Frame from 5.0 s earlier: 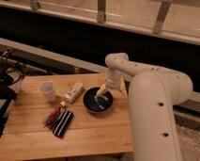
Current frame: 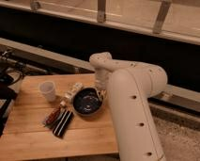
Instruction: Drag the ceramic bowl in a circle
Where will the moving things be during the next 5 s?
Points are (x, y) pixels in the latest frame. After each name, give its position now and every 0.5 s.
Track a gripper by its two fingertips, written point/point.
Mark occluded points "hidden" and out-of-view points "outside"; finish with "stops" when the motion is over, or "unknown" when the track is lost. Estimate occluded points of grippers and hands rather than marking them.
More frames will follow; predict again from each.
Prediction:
dark ceramic bowl: (88, 102) (88, 102) (89, 102) (89, 102) (90, 101) (90, 101) (91, 101) (91, 101) stops
robot's right gripper: (97, 102)/(108, 100) (95, 97)/(109, 95) (103, 85)/(109, 85) (98, 83)/(113, 83) (96, 90)/(113, 88) (98, 94)/(116, 93) (95, 96)/(117, 94) (96, 102)/(119, 102) (98, 103)/(115, 104) (103, 103)/(109, 103) (104, 100)/(107, 100)

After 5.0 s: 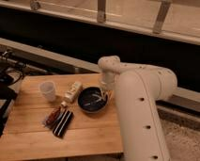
dark ceramic bowl: (93, 101) (93, 100) (93, 99) (94, 98) (94, 97) (94, 96) (94, 95) (95, 95) (95, 94) (95, 93) (96, 92)
robot's right gripper: (104, 100)/(107, 100) (108, 90)/(111, 91) (114, 88)/(117, 89) (111, 92)/(114, 93) (106, 93)/(109, 94) (105, 96)/(108, 97) (110, 89)/(113, 90) (123, 89)/(126, 91) (122, 92)/(125, 93) (111, 93)/(114, 94) (108, 93)/(111, 94)

